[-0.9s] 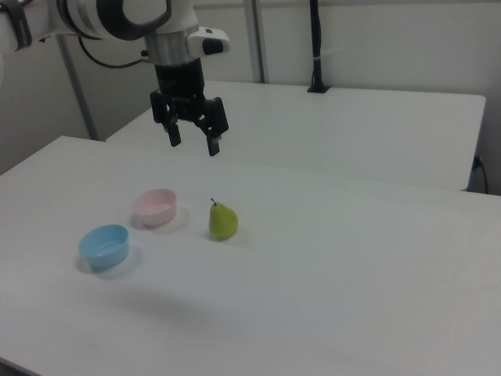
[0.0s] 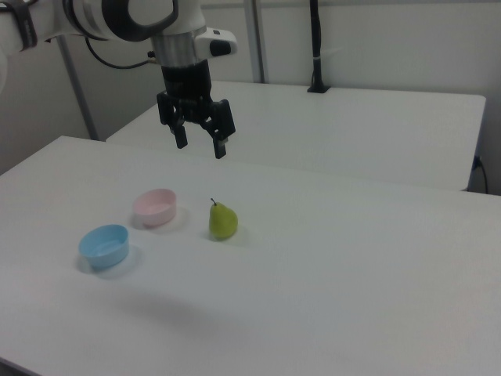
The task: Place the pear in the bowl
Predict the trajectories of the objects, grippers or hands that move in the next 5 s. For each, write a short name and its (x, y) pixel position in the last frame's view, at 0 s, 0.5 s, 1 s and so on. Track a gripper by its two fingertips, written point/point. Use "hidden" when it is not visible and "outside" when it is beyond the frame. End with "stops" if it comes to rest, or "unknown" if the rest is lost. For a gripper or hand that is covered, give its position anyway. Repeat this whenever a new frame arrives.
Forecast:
green pear: (223, 221) (223, 221) (223, 221) (223, 221) (223, 216) (224, 205) (224, 194) (198, 185) (161, 179) (155, 197) (155, 200)
gripper: (221, 156)/(186, 147) (213, 155)/(178, 145) (202, 162)/(168, 151) (217, 185)/(185, 176) (230, 212)/(199, 207) (230, 226)/(206, 224) (232, 218)/(212, 215) (210, 184)/(189, 183) (167, 184)/(148, 184) (157, 200)/(139, 200) (169, 175)/(141, 174)

